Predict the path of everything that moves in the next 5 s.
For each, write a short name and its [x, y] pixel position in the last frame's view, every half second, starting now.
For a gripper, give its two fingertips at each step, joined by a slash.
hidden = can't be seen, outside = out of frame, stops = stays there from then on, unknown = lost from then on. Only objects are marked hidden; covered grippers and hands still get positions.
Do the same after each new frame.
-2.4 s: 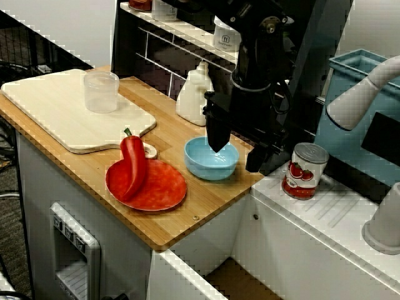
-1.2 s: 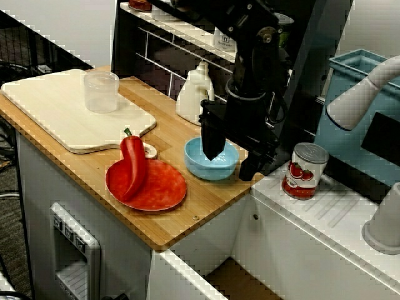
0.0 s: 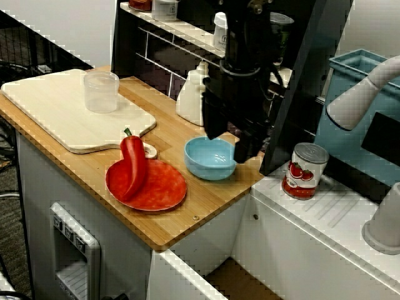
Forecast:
light blue bowl: [212, 158] [212, 158] [212, 158] [212, 158] [212, 158] [212, 158] [212, 158] [212, 158] [214, 155] [216, 152] [216, 148]
black robot gripper: [211, 138]/[239, 161] [213, 144]/[236, 169] [215, 148]/[235, 174] [217, 151]/[236, 177] [219, 153]/[238, 180] [218, 157]/[236, 184] [217, 163]/[236, 190] [217, 166]/[233, 194] [220, 166]/[231, 186] [223, 167]/[229, 179] [224, 163]/[228, 173]

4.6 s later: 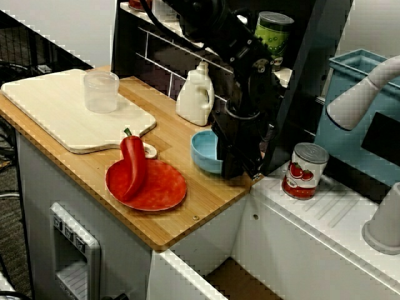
light blue bowl: [217, 152] [216, 146] [212, 138] [205, 126] [197, 109] [189, 99] [181, 89] [172, 79] [161, 71] [156, 67] [152, 67]
black robot gripper: [224, 167]/[228, 178] [223, 161]/[228, 171] [220, 152]/[225, 162] [214, 139]/[219, 149] [207, 122]/[212, 132] [200, 111]/[205, 121] [193, 101]/[198, 111] [184, 90]/[190, 101] [174, 80]/[179, 91] [168, 76]/[174, 87] [164, 76]/[171, 86]

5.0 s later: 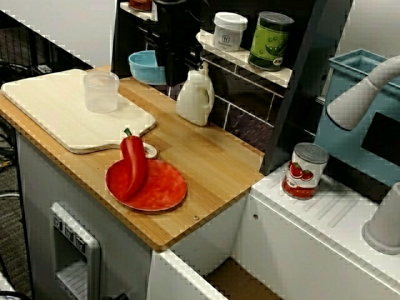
light blue bowl: [152, 67] [148, 70] [141, 74] [129, 73] [117, 73] [111, 81] [110, 88] [112, 91] [113, 94] [114, 102] [116, 112]
black robot gripper: [164, 76]/[171, 86] [160, 78]/[165, 88] [151, 83]/[157, 93] [139, 83]/[146, 93] [126, 82]/[132, 92] [121, 91]/[128, 101] [120, 98]/[126, 108] [121, 102]/[127, 112] [122, 105]/[127, 116] [121, 107]/[130, 120] [118, 107]/[134, 124]

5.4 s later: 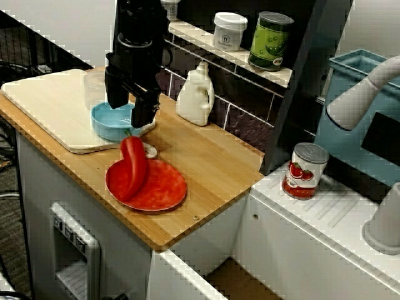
black robot gripper: [116, 107]/[137, 127] [120, 109]/[141, 128] [139, 111]/[162, 131] [139, 101]/[163, 120] [127, 85]/[151, 103] [118, 78]/[140, 95] [115, 77]/[138, 94] [115, 77]/[137, 91] [113, 75]/[134, 89] [111, 73]/[132, 87] [108, 74]/[129, 89]

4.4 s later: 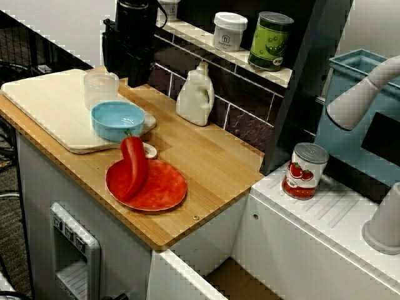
black robot gripper: [111, 73]/[132, 87] [109, 74]/[130, 88] [104, 74]/[125, 89] [99, 73]/[120, 89] [99, 75]/[120, 90] [100, 77]/[121, 92] [102, 78]/[123, 94] [101, 81]/[122, 98] [98, 83]/[119, 102] [99, 84]/[120, 100] [103, 84]/[121, 99]

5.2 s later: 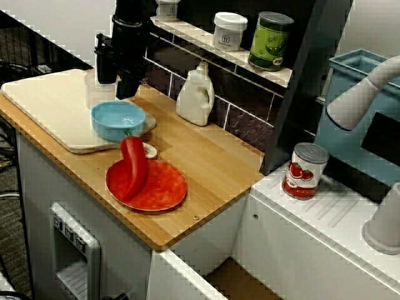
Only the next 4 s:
clear plastic cup: [102, 91] [105, 89] [106, 87] [113, 79] [109, 70] [103, 60] [97, 55] [89, 56] [78, 57]
black robot gripper: [104, 84]/[121, 99] [109, 86]/[115, 95] [111, 85]/[115, 93] [116, 73]/[122, 81] [112, 62]/[118, 71] [106, 52]/[111, 60] [99, 46]/[105, 54] [91, 48]/[97, 56] [80, 49]/[86, 57]

